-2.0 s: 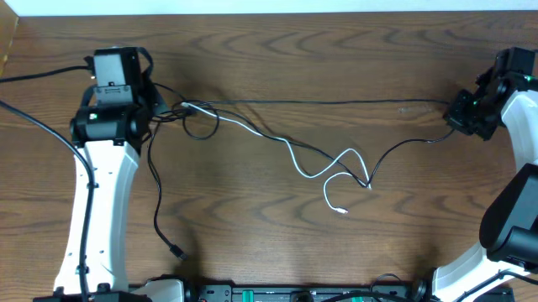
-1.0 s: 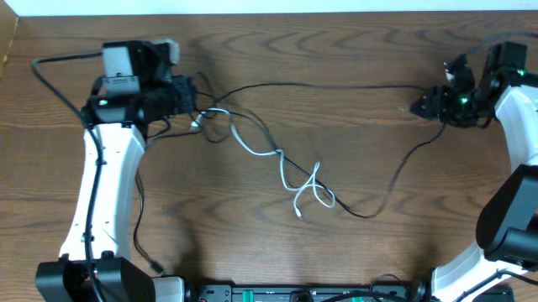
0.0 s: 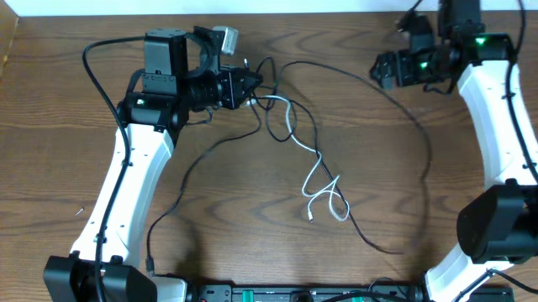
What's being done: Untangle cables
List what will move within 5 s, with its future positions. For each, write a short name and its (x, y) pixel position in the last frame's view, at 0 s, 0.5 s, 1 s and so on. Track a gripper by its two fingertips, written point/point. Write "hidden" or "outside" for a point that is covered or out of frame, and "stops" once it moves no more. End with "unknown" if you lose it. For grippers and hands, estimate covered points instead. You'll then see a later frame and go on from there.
white cable: (314, 166) (315, 168) (316, 171) (311, 185) (312, 184) (314, 183) (314, 181) (313, 178) (310, 175) stops
long black cable: (357, 149) (360, 155) (362, 160) (363, 164) (363, 164) (363, 164) (364, 164) (364, 164) (362, 163) stops
short black cable: (210, 153) (213, 155) (217, 158) (219, 163) (218, 161) (216, 160) (211, 163) (206, 164) (200, 163) (193, 163) (193, 163)
robot's left gripper: (261, 76)/(262, 76) (277, 78)/(278, 79) (278, 79)/(280, 81) (274, 74)/(276, 75) (252, 83)/(255, 83) (283, 113)/(303, 116) (302, 133)/(319, 138) (280, 113)/(282, 113) (262, 111)/(263, 111) stops
robot's right gripper: (375, 71)/(412, 68) (362, 68)/(393, 54) (320, 88)/(340, 71) (302, 102)/(320, 88) (314, 102)/(340, 91) (338, 91)/(370, 87) (357, 86)/(390, 85) (346, 108)/(377, 108) (312, 147)/(343, 145) (305, 163)/(335, 163) (305, 171)/(329, 172)

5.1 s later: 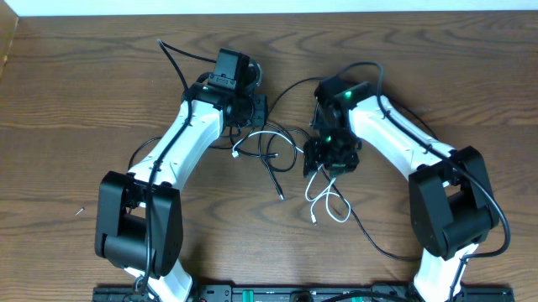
white cable: (307, 172) (308, 163) (340, 91) (310, 143) (308, 147) (308, 147) (308, 147) (308, 147) (316, 131) (373, 68) (461, 63)
long black cable: (360, 163) (358, 161) (358, 148) (355, 149) (355, 149) (355, 149) (355, 149) (355, 149) (357, 149) (376, 152) (415, 163)
robot's left gripper: (259, 113)/(261, 113) (259, 114)/(260, 114) (258, 115)/(259, 115) (251, 116)/(252, 116) (244, 116)/(256, 116) (243, 116)/(257, 116) (243, 116)/(257, 116) (243, 116)/(257, 116) (243, 116)/(257, 116) (243, 116)/(257, 116) (248, 111)/(264, 112)
robot's right gripper: (306, 175)/(328, 176) (315, 156)/(315, 156) (371, 48)/(371, 48) (478, 5)/(478, 5) (394, 56)/(421, 59) (340, 110)/(362, 101) (317, 147)/(325, 134) (306, 152)/(311, 141) (312, 125)/(312, 125) (428, 8)/(428, 8) (484, 6)/(484, 6)

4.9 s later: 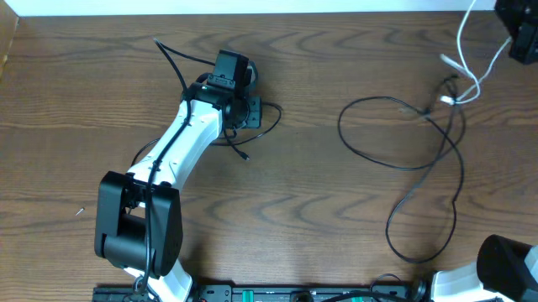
white cable: (471, 65) (423, 54) (408, 51) (392, 49) (388, 50) (385, 52) (412, 54) (407, 54) (400, 50) (392, 43) (385, 36)
long black cable: (415, 163) (412, 164) (410, 164) (409, 164) (406, 163) (395, 160) (370, 155) (359, 152) (355, 151) stops
robot's left gripper: (244, 114)/(258, 115) (279, 111)/(298, 114) (335, 104)/(355, 110) (377, 95)/(411, 108) (380, 116)/(412, 124) (350, 119)/(351, 120) (272, 110)/(274, 110) (256, 109)/(258, 109) stops
robot's right gripper: (494, 5)/(494, 5) outside outside outside outside outside outside outside outside (348, 34)/(348, 34) (404, 0)/(404, 0)

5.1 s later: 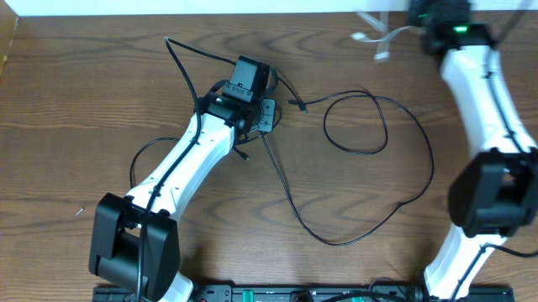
white cable: (383, 34) (521, 64) (501, 77) (499, 78) (499, 78) (499, 78) (499, 78) (499, 78) hidden (499, 78) (499, 78)
long black cable: (355, 149) (355, 149) (355, 149) (355, 149) (355, 148) (353, 146) (348, 141) (344, 136) (363, 141) (380, 142) (387, 143)
robot's left gripper: (258, 110)/(260, 110) (259, 110)/(260, 110) (259, 110)/(260, 110) (259, 109)/(260, 110) (259, 109)/(260, 109) (249, 85)/(251, 86) (269, 47)/(270, 47) (259, 34)/(261, 34) (362, 66)/(364, 67) (399, 121)/(427, 142) (318, 103)/(353, 114)
robot's right gripper: outside outside (518, 36)/outside (519, 26)/outside (475, 36)/(511, 44) (391, 67)/(425, 53) (365, 90)/(397, 73) (352, 109)/(382, 96) (418, 63)/(454, 67) (456, 60)/(489, 72) (432, 77)/(466, 89)

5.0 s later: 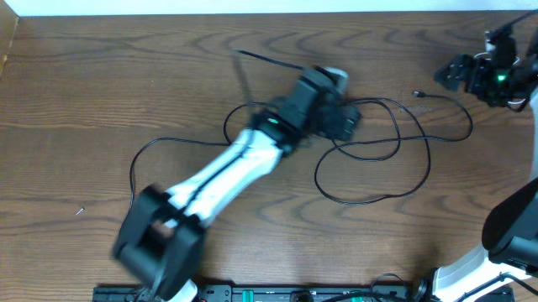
long black cable: (387, 143) (387, 143) (387, 143) (387, 143) (381, 139) (378, 138) (363, 135) (416, 86) (491, 97) (498, 102) (498, 102)
robot's left gripper: (318, 103)/(353, 114) (210, 107)/(251, 104) (182, 110)/(222, 102) (183, 111)/(223, 103) stops
robot's right gripper: (432, 77)/(466, 89) (395, 121)/(433, 130) (394, 148)/(432, 160) (394, 162)/(428, 172) (401, 141)/(419, 147) (401, 137)/(421, 145) (401, 142)/(401, 142) (506, 22)/(506, 22) outside outside (529, 54)/outside

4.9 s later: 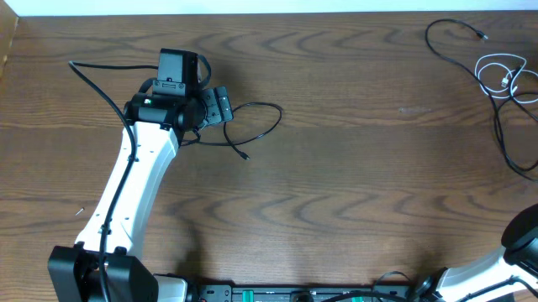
short black cable: (192, 158) (192, 158) (192, 158) (192, 158) (207, 154) (284, 134) (340, 125) (362, 115) (357, 120) (342, 137) (328, 155)
robot's left gripper: (187, 113)/(225, 104) (170, 103)/(210, 94) (118, 120)/(157, 101) (119, 121)/(158, 103) (119, 121)/(158, 103) (126, 121)/(164, 103) (160, 120)/(195, 105) (179, 113)/(214, 101) stops
robot's right gripper: outside (419, 40)/(457, 46) (304, 74)/(330, 73) (264, 106)/(284, 108) (269, 118)/(272, 119) (340, 76)/(340, 76) (421, 74)/(421, 74) (453, 41)/(453, 41) (350, 99)/(350, 99) (305, 135)/(312, 132) (290, 138)/(306, 134)

